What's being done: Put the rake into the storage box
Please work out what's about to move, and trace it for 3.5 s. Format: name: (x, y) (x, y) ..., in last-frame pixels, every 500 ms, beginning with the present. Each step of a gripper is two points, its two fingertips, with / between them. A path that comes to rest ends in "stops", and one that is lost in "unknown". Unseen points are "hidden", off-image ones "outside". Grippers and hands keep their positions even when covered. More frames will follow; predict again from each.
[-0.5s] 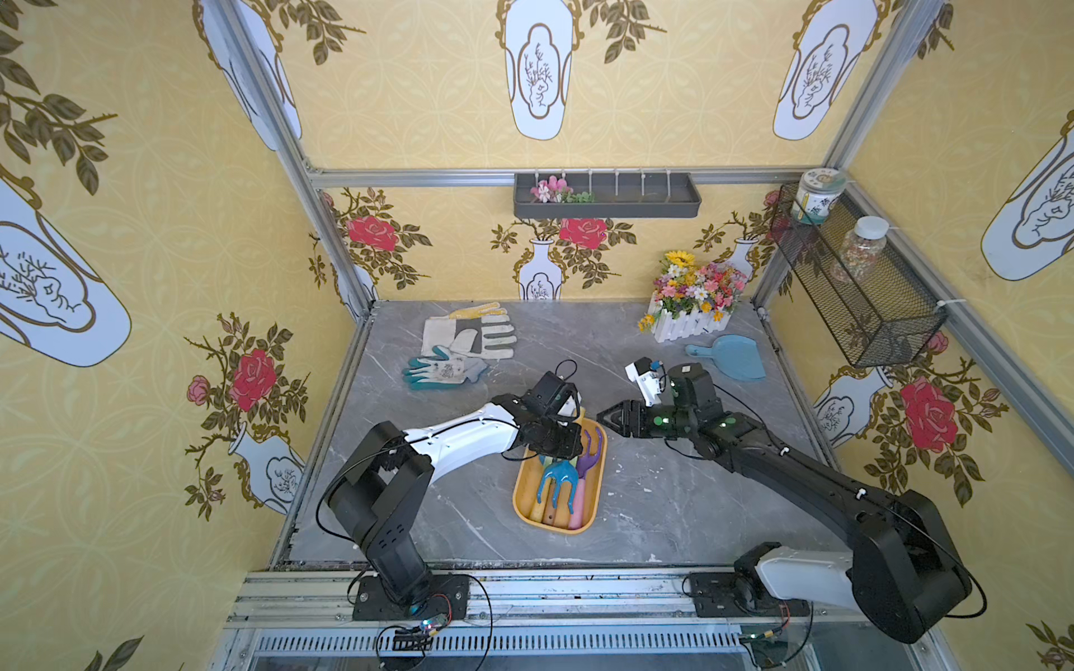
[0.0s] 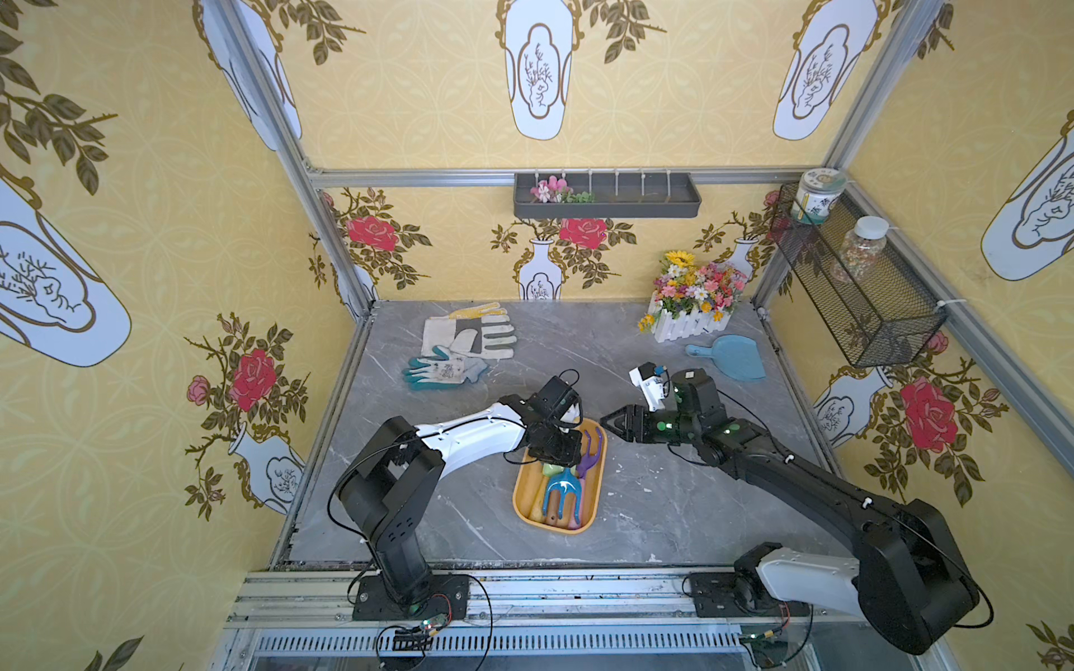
robot's left gripper: (570, 459)/(580, 461) (562, 448)/(592, 454) (528, 385)/(571, 393) (402, 377)/(445, 368) (398, 380)/(441, 373) (404, 381)/(446, 377) (412, 407)/(452, 404) (402, 411)/(443, 403)
robot's right gripper: (601, 422)/(614, 423) (601, 424)/(615, 426) (622, 399)/(657, 407) (679, 410)/(721, 410) (698, 416)/(741, 421) (684, 408)/(724, 409) stops

